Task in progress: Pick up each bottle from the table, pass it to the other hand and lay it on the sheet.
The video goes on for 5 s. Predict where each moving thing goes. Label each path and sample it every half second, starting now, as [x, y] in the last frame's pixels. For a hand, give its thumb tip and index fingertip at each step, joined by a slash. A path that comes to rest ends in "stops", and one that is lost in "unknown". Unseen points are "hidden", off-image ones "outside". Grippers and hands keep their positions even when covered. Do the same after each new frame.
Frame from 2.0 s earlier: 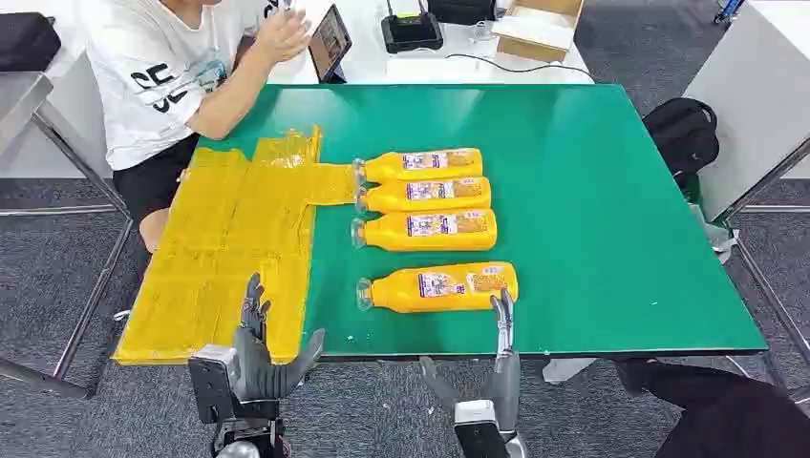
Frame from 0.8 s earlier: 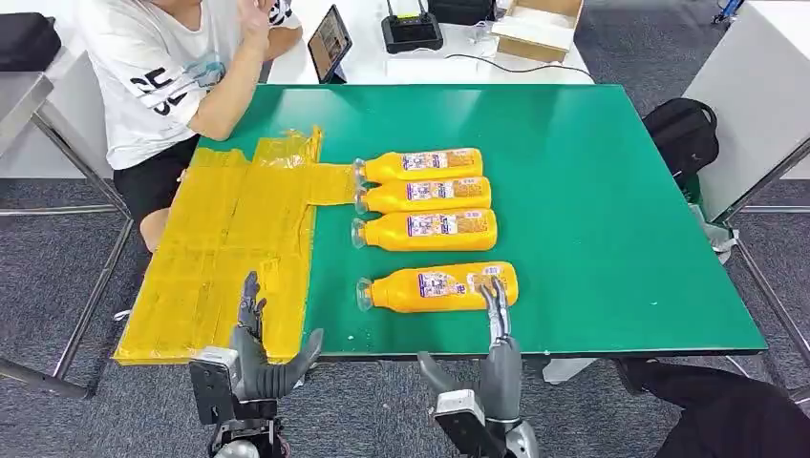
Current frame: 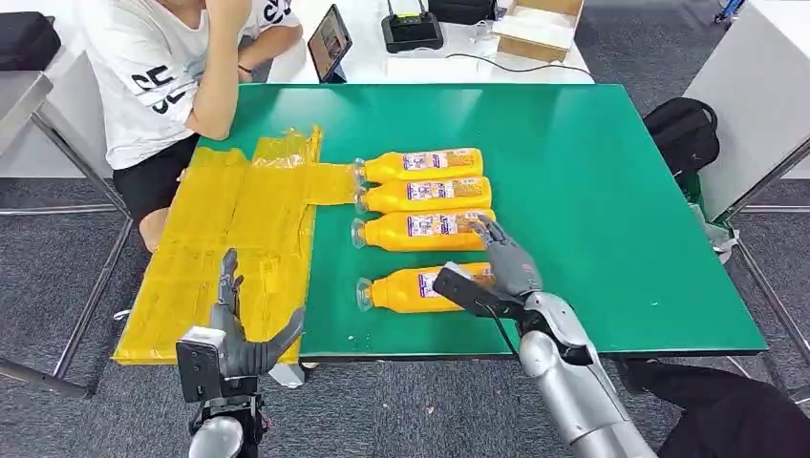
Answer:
orange detergent bottle: [439, 288] [439, 288] [440, 285] [437, 283] [435, 281] [432, 280] [454, 215] [426, 217] [365, 263] [325, 293] [309, 311]
left robot hand: [301, 309]/[232, 249] [305, 306]/[238, 248] [309, 305]/[243, 248] [310, 307]/[246, 251] [312, 308]/[250, 254] [314, 310]/[253, 257] [318, 315]/[264, 261] [327, 321]/[280, 261] [339, 326]/[299, 257] [342, 325]/[310, 243] [347, 330]/[313, 247]
right robot hand: [446, 278]/[471, 221] [448, 318]/[448, 248] [456, 321]/[452, 249] [458, 318]/[459, 254] [461, 315]/[465, 259] [463, 312]/[472, 264] [474, 273]/[511, 217] [450, 282]/[489, 220] [404, 324]/[428, 254] [370, 350]/[387, 280] [348, 370]/[361, 298]
human hand on the left: outside [248, 0]/[259, 3] [247, 0]/[259, 3] outside outside outside [200, 0]/[211, 0] [206, 21]/[217, 25] [215, 56]/[228, 67] [214, 68]/[224, 72] [214, 73]/[223, 75]

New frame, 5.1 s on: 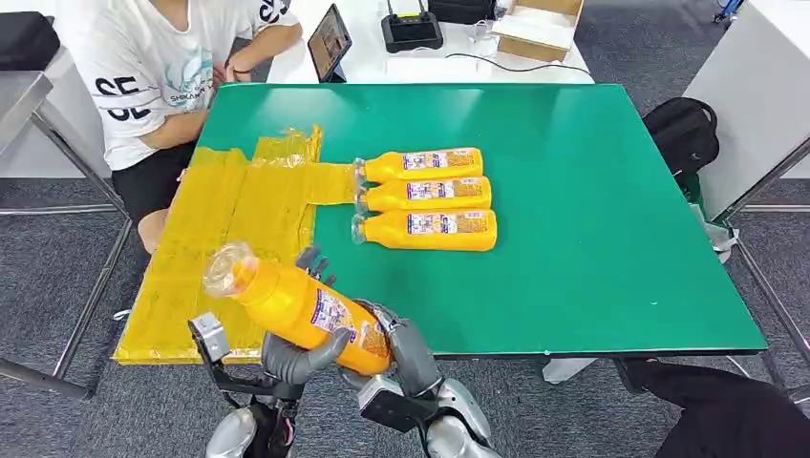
orange detergent bottle: [306, 314] [305, 316] [293, 304] [266, 270] [239, 237] [232, 219] [225, 236] [225, 255] stops
left robot hand: [348, 332]/[313, 249] [343, 330]/[315, 268] [330, 314]/[300, 269] [305, 276]/[257, 243] [281, 238]/[215, 218] [240, 247]/[236, 188] [241, 257]/[238, 207] [247, 273]/[241, 224] [256, 272]/[242, 218] [259, 263]/[240, 209] [236, 219]/[226, 189]
right robot hand: [344, 373]/[357, 301] [343, 377]/[355, 305] [348, 372]/[355, 299] [363, 353]/[360, 278] [378, 334]/[365, 257] [417, 313]/[406, 222] [423, 309]/[412, 215] [423, 305]/[412, 215] [414, 306]/[408, 219] [399, 308]/[404, 222] [359, 317]/[398, 228]
human hand on the left: [214, 73]/[223, 76] [214, 73]/[223, 76] [214, 74]/[223, 76] [214, 75]/[223, 77] [214, 76]/[223, 78] [214, 76]/[223, 78] [214, 76]/[223, 78] [214, 76]/[223, 78] [214, 76]/[223, 78] [235, 91]/[244, 97] [340, 164]/[349, 188]
human hand on the right: outside outside outside outside [763, 418]/[738, 421] [720, 405]/[690, 402] [694, 407]/[666, 404] [698, 416]/[666, 410] [727, 424]/[681, 411] [749, 430]/[692, 411] outside

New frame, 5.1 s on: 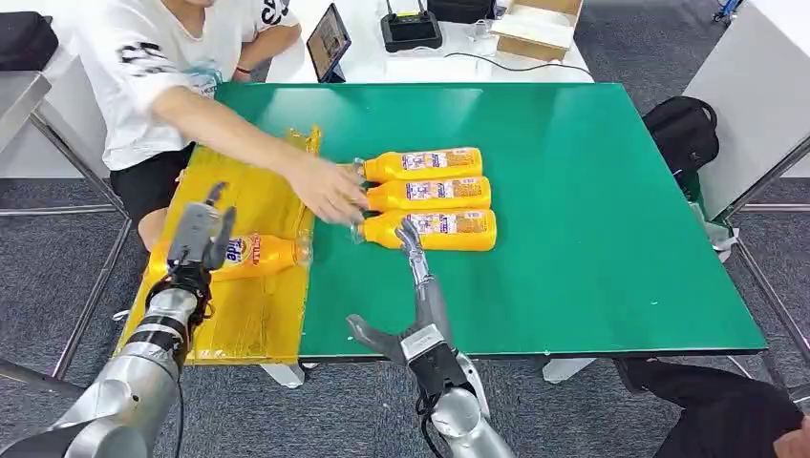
orange detergent bottle: [228, 256] [228, 256] [228, 256] [239, 142] [244, 123] [246, 132] stops
orange detergent bottle: [427, 230] [448, 294] [448, 294] [448, 294] [448, 293] [448, 291] [446, 287] [446, 278] [446, 271] [429, 268] [417, 237]
left robot hand: [232, 210]/[223, 185] [215, 196]/[157, 167] [253, 233]/[174, 191] [264, 253]/[184, 206] [265, 259]/[187, 213] [266, 262]/[190, 217] [274, 263]/[202, 217] [281, 264]/[212, 218] [288, 265]/[223, 218] stops
right robot hand: [351, 319]/[397, 229] [361, 315]/[409, 228] [390, 318]/[421, 235] [423, 317]/[441, 254] [437, 315]/[455, 257] [445, 313]/[464, 255] [448, 309]/[460, 247] [450, 301]/[454, 246] [453, 294]/[449, 249] [443, 296]/[439, 247] [434, 278]/[445, 227]
human hand on the left: [361, 178]/[370, 206] [399, 271]/[405, 306] [274, 238]/[269, 270] [242, 125]/[235, 147] [238, 96]/[236, 116] [226, 109]/[226, 131] [185, 194]/[175, 218] [175, 206]/[164, 236] [184, 178]/[177, 213] stops

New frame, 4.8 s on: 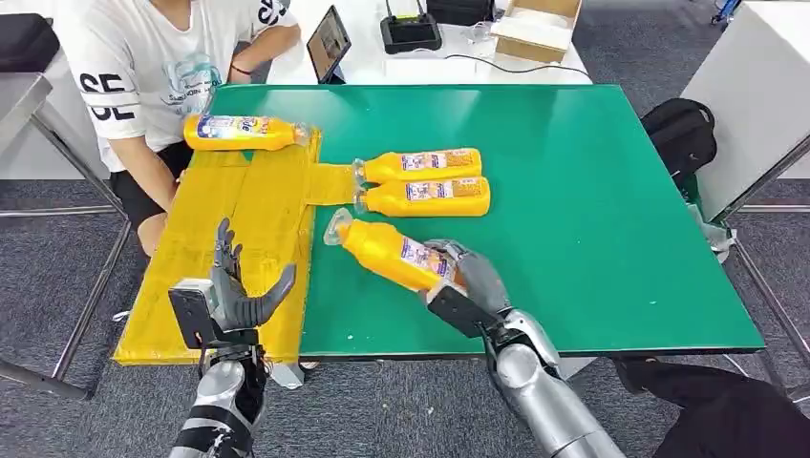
orange detergent bottle: [404, 258] [437, 206] [439, 218] [396, 248] [344, 267] [324, 276] [318, 279] [317, 274] [277, 247] [236, 234] [211, 237]
left robot hand: [292, 266]/[225, 219] [294, 263]/[227, 215] [338, 273]/[296, 202] [362, 296]/[326, 212] [366, 294]/[337, 209] [355, 283]/[327, 213] [349, 276]/[325, 226] [349, 271]/[324, 229] [314, 243]/[270, 221] [275, 237]/[236, 214] [248, 255]/[240, 208]
right robot hand: [424, 294]/[425, 243] [448, 256]/[475, 202] [451, 265]/[482, 209] [412, 293]/[433, 234] [366, 316]/[379, 249] [347, 322]/[358, 259] [337, 334]/[348, 259] [333, 346]/[350, 256] [370, 326]/[377, 234] [413, 306]/[419, 210] [444, 299]/[462, 195]
human hand on the left: [182, 177]/[175, 213] outside outside outside outside outside outside outside outside outside [178, 171]/[170, 191]
human hand on the right: outside outside outside outside outside outside outside outside [805, 433]/[785, 442] [770, 427]/[746, 431] [710, 418]/[682, 415]

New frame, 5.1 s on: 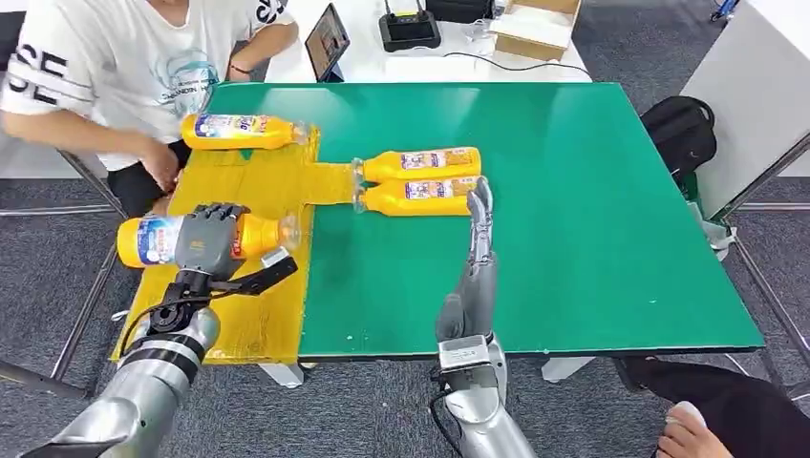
orange detergent bottle: [206, 238] [262, 262] [449, 256] [446, 290] [446, 290] [446, 290] [447, 290] [453, 290] [454, 292] [454, 288] [454, 284]
orange detergent bottle: [425, 196] [385, 210] [223, 263] [223, 260] [225, 242] [227, 225] [233, 168] [237, 163] stops
left robot hand: [243, 258]/[240, 206] [252, 280]/[248, 233] [266, 278]/[252, 220] [271, 276]/[248, 213] [251, 258]/[205, 206] [231, 240]/[162, 200] [241, 250]/[162, 208] [256, 263]/[183, 218] [263, 269]/[196, 222] [271, 269]/[206, 222] [277, 273]/[217, 224]
right robot hand: [451, 297]/[471, 192] [438, 297]/[461, 194] [389, 292]/[443, 195] [369, 288]/[431, 200] [381, 297]/[423, 216] [393, 306]/[415, 232] [418, 312]/[433, 253] [433, 312]/[448, 258] [444, 312]/[459, 247] [452, 314]/[456, 244] [458, 313]/[458, 243]
human hand on the left: [178, 171]/[170, 191] [344, 142]/[349, 162] [412, 254]/[400, 276] [393, 283]/[375, 298] [314, 248]/[299, 263] [234, 213]/[223, 229] [195, 150]/[187, 171] [158, 188]/[142, 219] [165, 225]/[151, 249] stops
human hand on the right: [699, 416]/[670, 411] [700, 422]/[667, 415] [740, 427]/[693, 408] [781, 434]/[733, 400] outside outside outside [787, 449]/[763, 449] [784, 448]/[761, 448] [778, 446]/[754, 447] [773, 445]/[748, 447]

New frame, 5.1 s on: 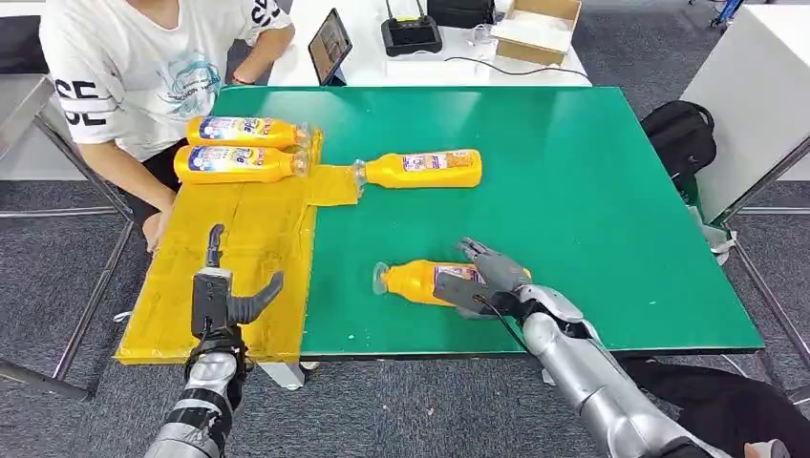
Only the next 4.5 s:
orange detergent bottle: [454, 283] [459, 280] [425, 257] [411, 251] [396, 245] [381, 243] [361, 256] [342, 268] [331, 274] [317, 259]
left robot hand: [278, 273]/[219, 225] [286, 272]/[229, 226] [287, 275]/[229, 229] [316, 278]/[262, 225] [345, 282]/[295, 221] [368, 285]/[324, 219] [367, 285]/[335, 224] [365, 286]/[346, 229] [367, 285]/[352, 233] [355, 267]/[320, 229]
right robot hand: [459, 312]/[458, 243] [466, 304]/[458, 254] [437, 291]/[446, 240] [424, 290]/[437, 235] [411, 288]/[428, 230] [397, 290]/[417, 229] [377, 303]/[394, 241] [356, 317]/[371, 253] [337, 333]/[358, 260] [322, 343]/[350, 252]
human hand on the left: [168, 225]/[153, 251] outside outside outside outside [178, 186]/[171, 205] outside outside outside outside
human hand with red bracelet: outside [218, 85]/[232, 91] [233, 3]/[244, 3] [243, 3]/[253, 6] [254, 3]/[262, 10] [265, 6]/[272, 14] [278, 17]/[287, 20] [292, 29]/[301, 26] [300, 35]/[310, 29] [299, 35]/[309, 29]

